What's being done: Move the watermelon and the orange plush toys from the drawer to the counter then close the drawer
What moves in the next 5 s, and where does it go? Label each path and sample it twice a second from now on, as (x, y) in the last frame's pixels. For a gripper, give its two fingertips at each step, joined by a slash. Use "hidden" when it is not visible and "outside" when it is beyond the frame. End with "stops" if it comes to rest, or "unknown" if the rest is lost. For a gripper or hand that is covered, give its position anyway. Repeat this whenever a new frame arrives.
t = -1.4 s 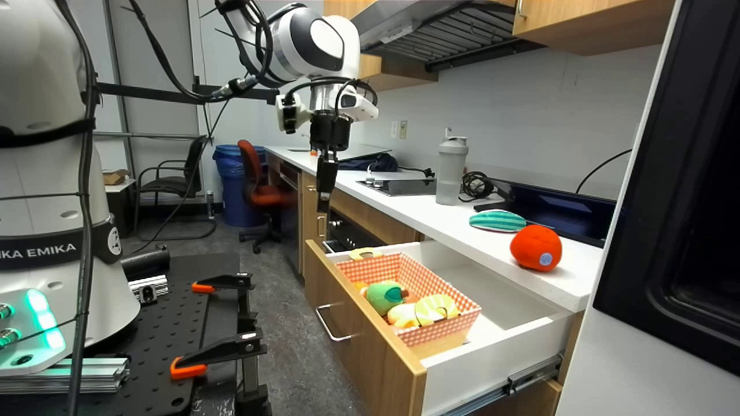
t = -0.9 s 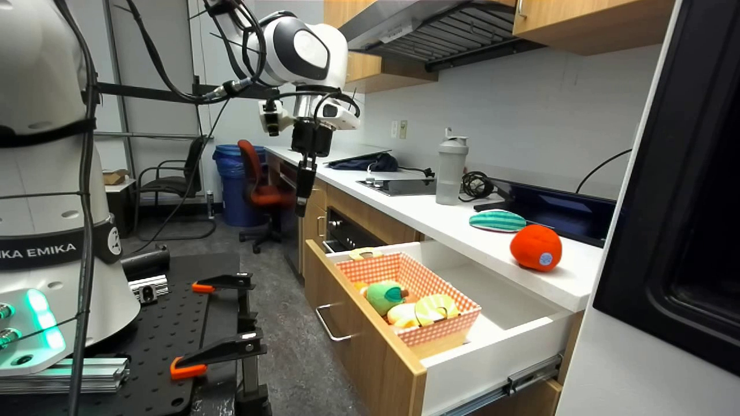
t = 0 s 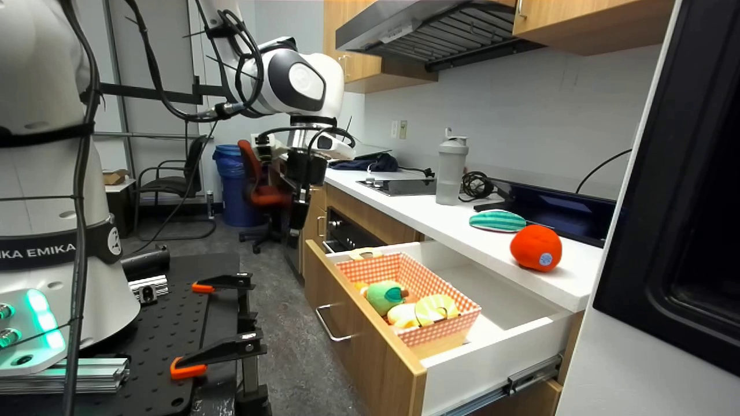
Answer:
wooden drawer with metal handle: (421, 322) (421, 322) (423, 322) (436, 320) (449, 318) (459, 316) (462, 315) stops
gripper: (293, 247)/(293, 247) (309, 269)/(309, 269) (324, 279)/(324, 279) (347, 284)/(346, 284) (378, 279)/(378, 279) (399, 276)/(399, 276) (405, 268)/(405, 268) (386, 258)/(386, 258) (365, 267)/(365, 267) (371, 275)/(371, 275) (386, 285)/(386, 285)

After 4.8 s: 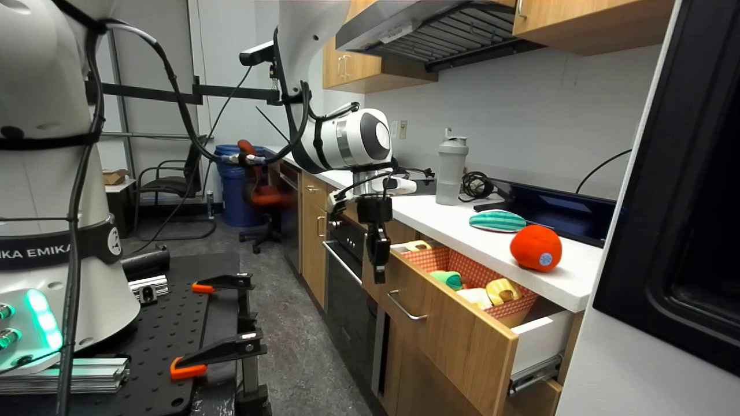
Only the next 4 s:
gripper: (380, 282)/(380, 281) (393, 290)/(393, 290) (406, 294)/(406, 294) (408, 295)/(408, 295) (410, 294)/(410, 294) (412, 277)/(412, 277) (410, 242)/(410, 242) (400, 220)/(398, 222) (390, 193)/(382, 200)

